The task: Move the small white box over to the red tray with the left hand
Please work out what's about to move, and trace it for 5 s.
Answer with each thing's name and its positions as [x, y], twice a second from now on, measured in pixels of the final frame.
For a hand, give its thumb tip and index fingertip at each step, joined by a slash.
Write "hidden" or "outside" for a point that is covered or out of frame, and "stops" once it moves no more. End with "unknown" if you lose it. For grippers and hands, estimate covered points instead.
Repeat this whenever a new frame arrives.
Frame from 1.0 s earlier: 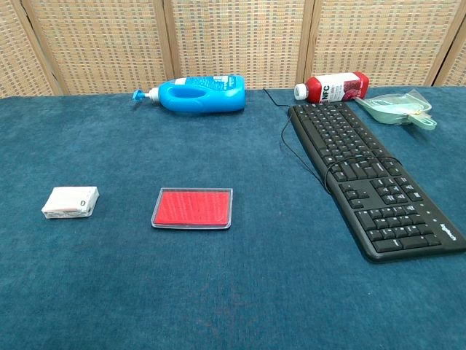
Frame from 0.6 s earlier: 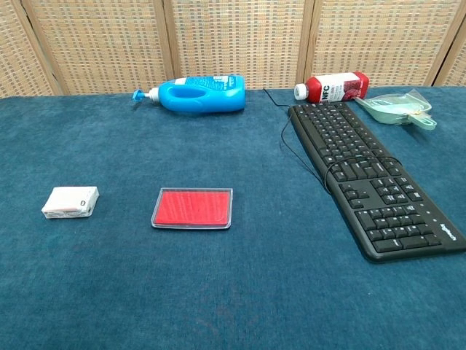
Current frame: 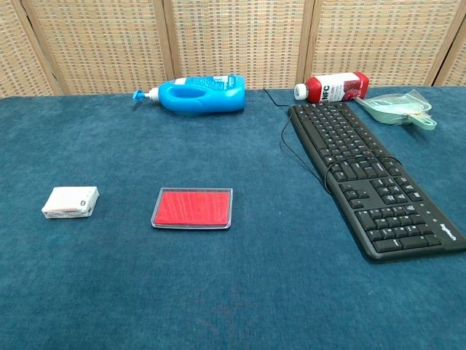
small white tissue pack: [71, 202] [71, 202] [71, 202] [71, 202] [71, 202] [72, 203] [77, 200] [125, 231] [161, 232] [168, 232] [178, 243]
left robot hand: outside outside [20, 194]/[53, 128] [60, 203]/[87, 156] [57, 218]/[79, 180] [68, 216]/[79, 192] [74, 214]/[84, 187] [121, 247]/[135, 217] [158, 248]/[168, 217] [165, 248]/[174, 218] [171, 255]/[184, 220]

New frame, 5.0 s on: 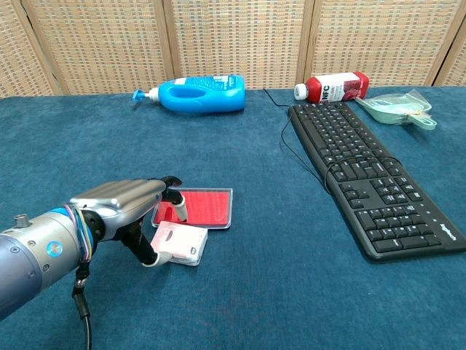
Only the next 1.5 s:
left robot hand: [171, 255]/[184, 220] [173, 252]/[191, 206] [109, 212]/[131, 143] [31, 190]/[52, 96]

